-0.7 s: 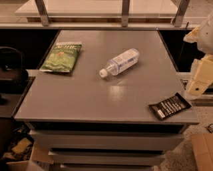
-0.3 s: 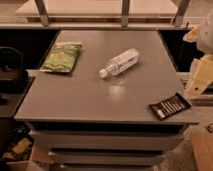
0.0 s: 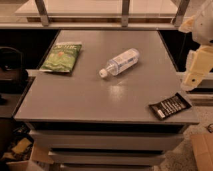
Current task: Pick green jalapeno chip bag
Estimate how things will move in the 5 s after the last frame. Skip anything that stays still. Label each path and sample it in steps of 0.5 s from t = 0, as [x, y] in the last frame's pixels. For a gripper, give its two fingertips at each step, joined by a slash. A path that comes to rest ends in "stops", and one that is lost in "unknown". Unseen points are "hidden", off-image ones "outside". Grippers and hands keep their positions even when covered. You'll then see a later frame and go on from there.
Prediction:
robot gripper with yellow fingers: [186, 88]/[179, 30] [168, 77]/[153, 22] [151, 71]/[131, 20] [141, 69]/[118, 20] [140, 68]/[115, 19] [123, 61]/[89, 20] [107, 53]/[62, 21] [104, 53]/[58, 23] [96, 51]/[48, 28] [86, 50]/[40, 34] [82, 53]/[38, 40]

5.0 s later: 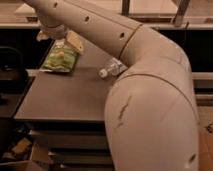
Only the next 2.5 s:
green jalapeno chip bag: [62, 57] [62, 57] [62, 57] [62, 57] [62, 52] [62, 48]
robot gripper with yellow fingers: [82, 53]/[38, 40] [81, 58]/[40, 46] [78, 62]/[45, 53] [74, 62]/[50, 54] [70, 56]/[55, 51] [68, 51]/[57, 46]

